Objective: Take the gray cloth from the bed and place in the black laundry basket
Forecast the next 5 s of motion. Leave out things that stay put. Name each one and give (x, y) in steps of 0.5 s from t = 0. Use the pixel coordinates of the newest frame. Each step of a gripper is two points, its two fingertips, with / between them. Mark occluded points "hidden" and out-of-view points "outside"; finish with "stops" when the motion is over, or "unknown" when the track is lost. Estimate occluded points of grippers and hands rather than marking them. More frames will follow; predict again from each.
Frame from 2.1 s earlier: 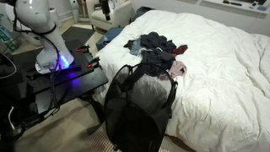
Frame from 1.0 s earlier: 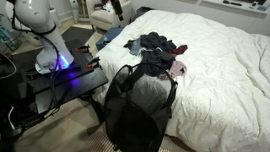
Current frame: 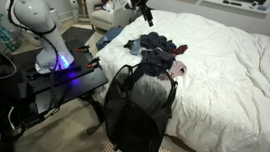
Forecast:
dark gray cloth: (158, 62) (158, 62) (158, 62) (158, 62) (158, 62) (158, 62) (158, 62) (158, 62) (158, 62) (158, 61) (160, 57)
gripper: (152, 26)/(147, 20) (162, 32)/(158, 25) (170, 36)/(165, 30) (171, 44)/(165, 38) (167, 53)/(162, 46) (164, 57)/(159, 50) (164, 61)/(160, 56) (165, 61)/(163, 59) (164, 60)/(164, 60) (170, 54)/(170, 54) (175, 39)/(175, 38)

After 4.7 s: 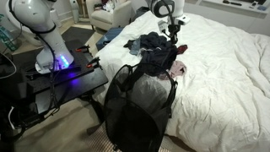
dark gray cloth: (159, 60) (160, 54) (160, 46) (160, 35) (161, 26) (156, 31) (151, 51) (151, 71) (147, 80) (142, 89) (137, 116)
gripper: (173, 47)/(173, 47) (175, 31)/(175, 31) (172, 17)/(172, 16) outside outside outside outside (162, 42)/(162, 42) (156, 52)/(156, 52) (150, 57)/(150, 57) (147, 59)/(150, 56)

